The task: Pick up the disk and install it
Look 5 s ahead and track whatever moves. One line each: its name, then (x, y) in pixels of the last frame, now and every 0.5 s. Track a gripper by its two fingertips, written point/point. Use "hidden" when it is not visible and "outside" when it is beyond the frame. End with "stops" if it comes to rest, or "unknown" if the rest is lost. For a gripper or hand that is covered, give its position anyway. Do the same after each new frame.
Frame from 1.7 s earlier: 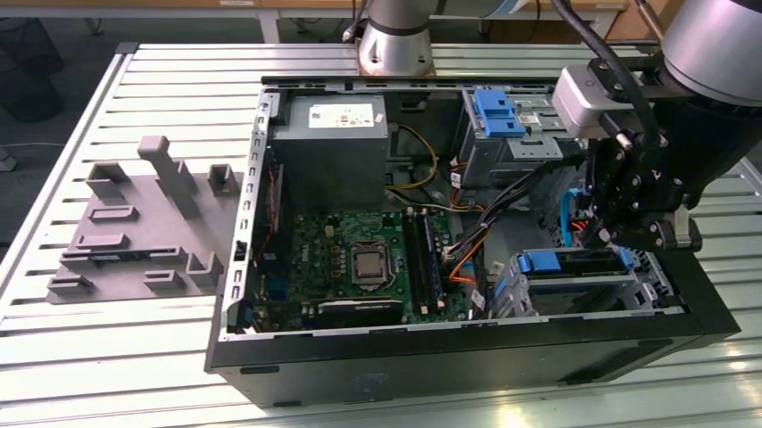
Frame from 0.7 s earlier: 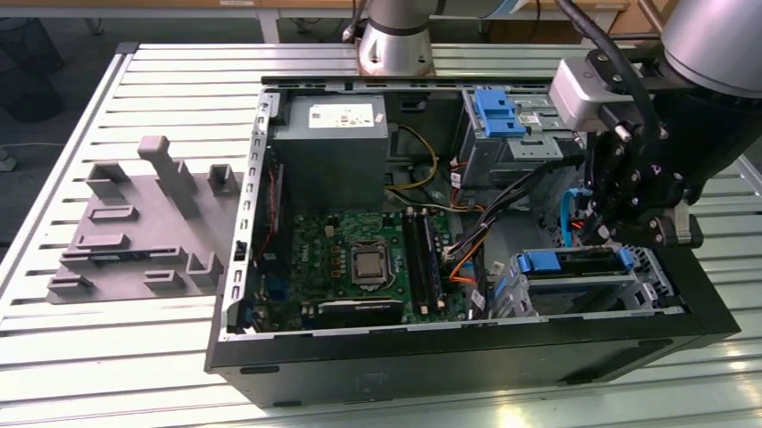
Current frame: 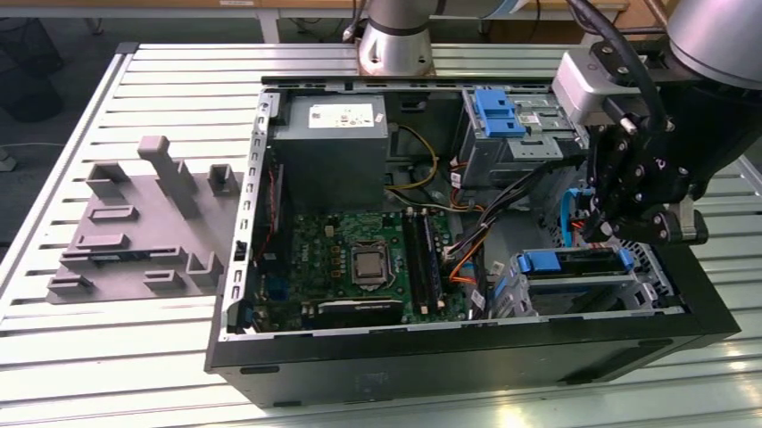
black robot gripper: (582, 234)/(588, 243) (581, 234)/(587, 243) (579, 234)/(585, 243) (578, 234)/(584, 243) (577, 234)/(583, 243) (577, 233)/(583, 242) (579, 231)/(586, 239) (582, 224)/(589, 232) (583, 220)/(591, 228) (580, 214)/(588, 222) (578, 210)/(585, 218)

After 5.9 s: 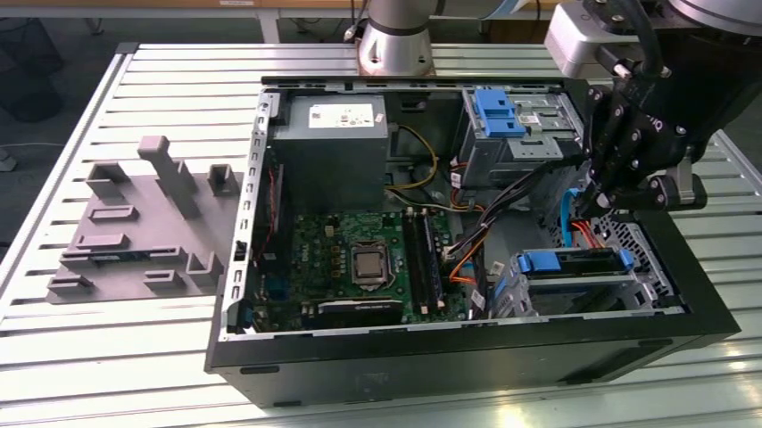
black robot gripper: (576, 207)/(583, 216) (577, 204)/(584, 213) (577, 200)/(584, 210) (574, 195)/(582, 204) (573, 191)/(580, 201) (573, 190)/(580, 199) (573, 189)/(580, 199) (572, 191)/(579, 200) (571, 194)/(578, 203) (569, 201)/(575, 209) (567, 206)/(572, 214)

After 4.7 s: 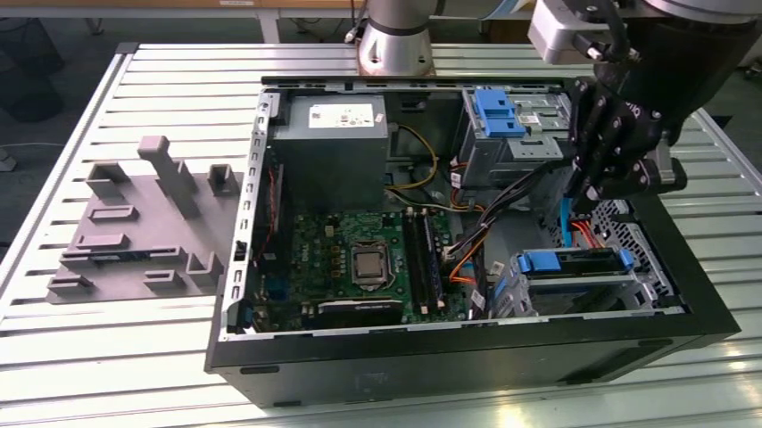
black robot gripper: (568, 203)/(574, 212) (566, 206)/(572, 214) (566, 208)/(572, 216) (567, 212)/(573, 220) (567, 212)/(573, 220) (567, 212)/(573, 220) (567, 212)/(573, 220) (566, 213)/(572, 222) (566, 215)/(572, 224) stops

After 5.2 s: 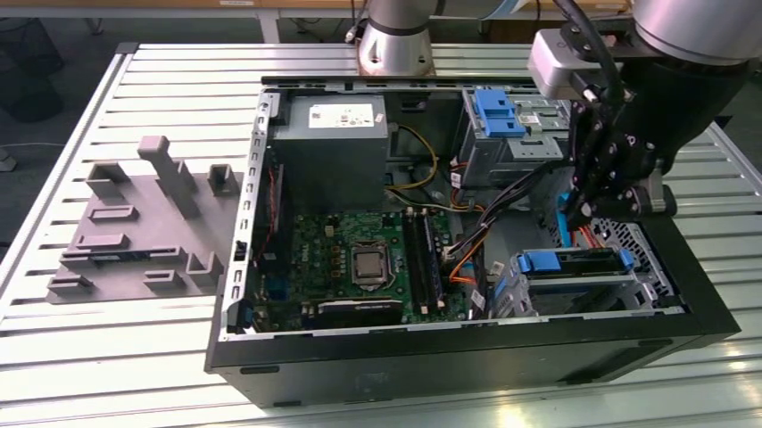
black robot gripper: (564, 220)/(570, 228) (565, 224)/(571, 233) (565, 229)/(571, 237) (566, 234)/(572, 242) (567, 238)/(573, 246) (567, 241)/(573, 249) (568, 245)/(574, 254) stops

